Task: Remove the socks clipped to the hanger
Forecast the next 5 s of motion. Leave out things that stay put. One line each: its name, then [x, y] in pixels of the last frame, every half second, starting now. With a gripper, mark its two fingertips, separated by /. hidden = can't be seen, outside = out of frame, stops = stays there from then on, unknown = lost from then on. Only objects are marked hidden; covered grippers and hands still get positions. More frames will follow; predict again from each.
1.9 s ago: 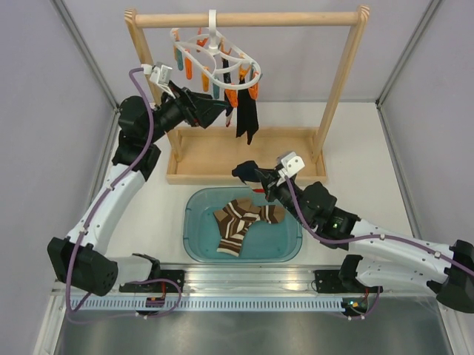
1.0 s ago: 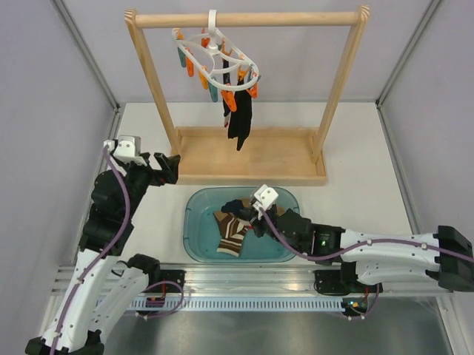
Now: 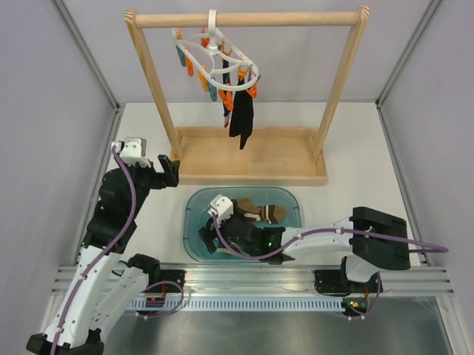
navy Santa sock: [227, 92] [226, 92] [227, 92] [227, 92] [227, 92] [227, 92] [228, 93] [227, 93] [230, 94] [233, 94] [239, 96]
plain black sock: [244, 114] [245, 113] [246, 113] [249, 112] [245, 113] [247, 113] [244, 115] [236, 119] [224, 123] [212, 125] [203, 127]
plain black sock: [239, 108] [240, 108] [241, 108] [244, 108] [240, 108] [242, 108] [243, 107] [241, 108] [237, 112] [234, 114] [228, 116]
robot's right gripper: [200, 235]/[219, 216] [215, 211]/[238, 197] [245, 176]/[269, 167] [247, 143]/[271, 137] [236, 138]/[258, 131] [246, 134]/[246, 134] [238, 137]/[238, 137] [223, 154]/[223, 154] [203, 161]/[203, 161] [186, 165]/[186, 165] [178, 168]/[178, 168]

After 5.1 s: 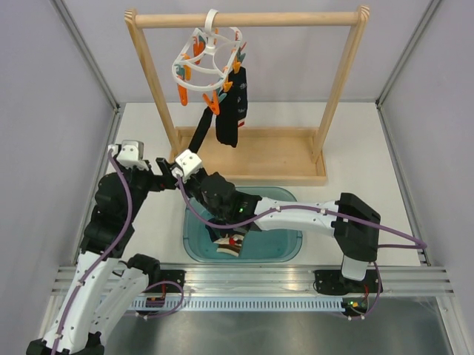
plain black sock: [202, 127] [197, 126] [233, 117] [237, 115] [238, 115] [235, 121] [200, 126] [210, 123] [210, 126] [220, 124] [208, 126]
plain black sock: [227, 116] [230, 117] [233, 112] [238, 109] [236, 109] [235, 113] [211, 120] [221, 117] [222, 122] [229, 119] [220, 121]
robot's left gripper: [150, 161]/[178, 162] [134, 161]/[163, 159] [129, 162]/[159, 159] [135, 162]/[164, 160] [139, 161]/[168, 160] [140, 161]/[169, 160] stops
robot's right gripper: [177, 168]/[177, 168] [168, 171]/[168, 171] [172, 180]/[194, 160] [229, 132]/[256, 121] [250, 90]/[279, 82] [233, 73]/[263, 64] [189, 101]/[218, 85] [204, 110]/[234, 93] [230, 128]/[251, 117] [242, 117]/[264, 108] [241, 102]/[263, 92]

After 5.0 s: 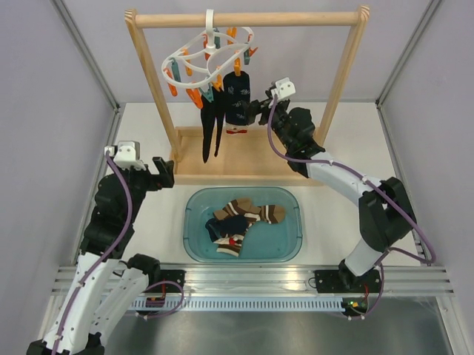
navy Santa sock: [237, 102] [237, 100] [239, 101] [249, 109] [246, 121] [244, 125] [242, 128] [240, 130] [241, 132] [241, 134] [244, 137]
plain black sock: [207, 126] [219, 123] [214, 125] [208, 127] [194, 119] [188, 118] [188, 118] [190, 117] [197, 118] stops
plain black sock: [220, 121] [230, 118] [225, 121] [223, 121] [211, 121] [203, 118] [202, 118] [203, 116] [209, 122] [207, 114] [212, 120]
white oval clip hanger: [207, 58] [207, 58] [207, 58] [215, 57] [212, 56] [210, 55] [210, 55] [209, 55] [209, 55] [212, 55] [218, 52]
robot's left gripper: [144, 161]/[172, 161] [145, 161]/[173, 161] [146, 161]/[174, 161] [148, 161]/[176, 162] [169, 131]/[196, 135] [210, 101]/[237, 106] [214, 88]/[243, 87] [217, 84]/[247, 82] [231, 84]/[238, 83] [232, 83]/[237, 82] [221, 84]/[250, 82]
robot's right gripper: [242, 102]/[264, 92] [233, 97]/[252, 87] [236, 93]/[237, 93] [246, 105]/[246, 105] [240, 115]/[240, 115] [239, 118]/[239, 118] [235, 121]/[235, 121] [234, 122]/[234, 122] [235, 123]/[235, 123] [236, 126]/[236, 126] [238, 127]/[238, 127]

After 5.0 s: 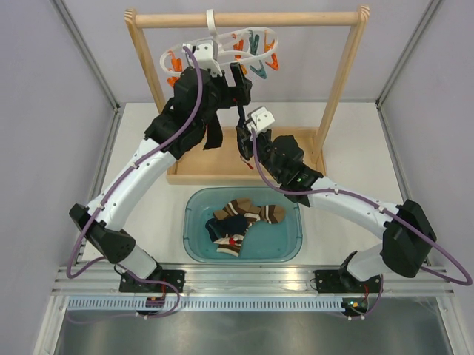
navy Santa sock: [244, 137] [257, 144] [263, 177] [265, 207] [262, 229] stops
robot's left gripper: [221, 85]/[250, 83] [218, 99]/[246, 101] [198, 129]/[225, 139] [153, 158]/[183, 163] [145, 159]/[176, 162] [143, 158]/[174, 161] [147, 151]/[177, 153] stops
robot's right gripper: [238, 127]/[238, 127] [252, 137]/[252, 137] [258, 163]/[258, 163] [258, 205]/[258, 205] [250, 222]/[272, 208] [253, 218]/[277, 204] [235, 180]/[261, 167] [206, 136]/[230, 125] [198, 131]/[220, 121] [203, 126]/[225, 117] [203, 120]/[223, 113]

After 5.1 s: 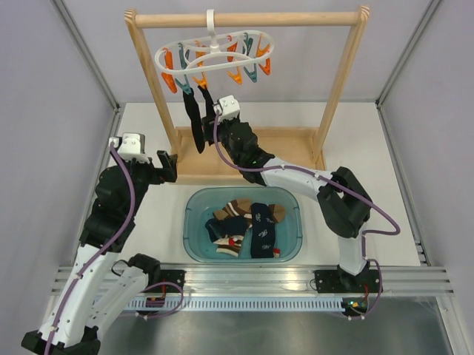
plain black sock: [210, 116] [212, 116] [212, 116] [213, 118] [212, 120] [211, 122] [208, 124] [211, 126] [213, 124] [214, 127] [218, 135]
robot's left gripper: [147, 153]/[175, 155] [147, 153]/[176, 155] [161, 117]/[189, 120] [187, 93]/[211, 93] [203, 98]/[229, 94] [200, 93]/[228, 87] [196, 82]/[225, 74] [198, 80]/[225, 73] [194, 78]/[218, 71] [204, 75]/[210, 73] [204, 75]/[210, 73]
robot's right gripper: [202, 119]/[220, 112] [210, 114]/[210, 114] [211, 115]/[211, 115] [210, 116]/[210, 116] [209, 120]/[209, 120] [208, 120]/[208, 120] [204, 123]/[204, 123] [207, 124]/[207, 124] [209, 125]/[209, 125] stops

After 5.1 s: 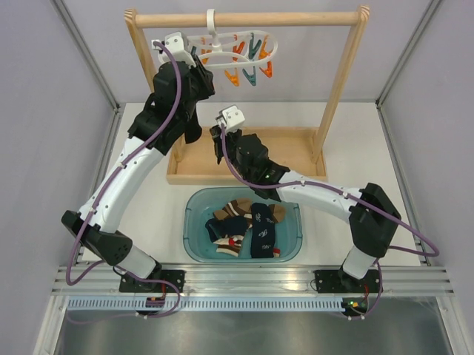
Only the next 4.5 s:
plain black sock: [218, 138] [228, 147] [246, 159] [256, 182] [260, 211] [262, 226] stops
robot's left gripper: [204, 75]/[211, 74] [194, 90]/[222, 84] [190, 107]/[218, 105] [174, 131]/[202, 132] [158, 154]/[187, 157] [155, 154]/[184, 155] [154, 154]/[184, 155] [154, 154]/[183, 155] stops
robot's right gripper: [211, 129]/[211, 129] [221, 135]/[221, 135] [240, 146]/[240, 146] [250, 169]/[250, 169] [252, 207]/[252, 207] [239, 229]/[262, 215] [240, 227]/[263, 214] [248, 240]/[271, 227] [248, 236]/[273, 223] [228, 194]/[255, 183]

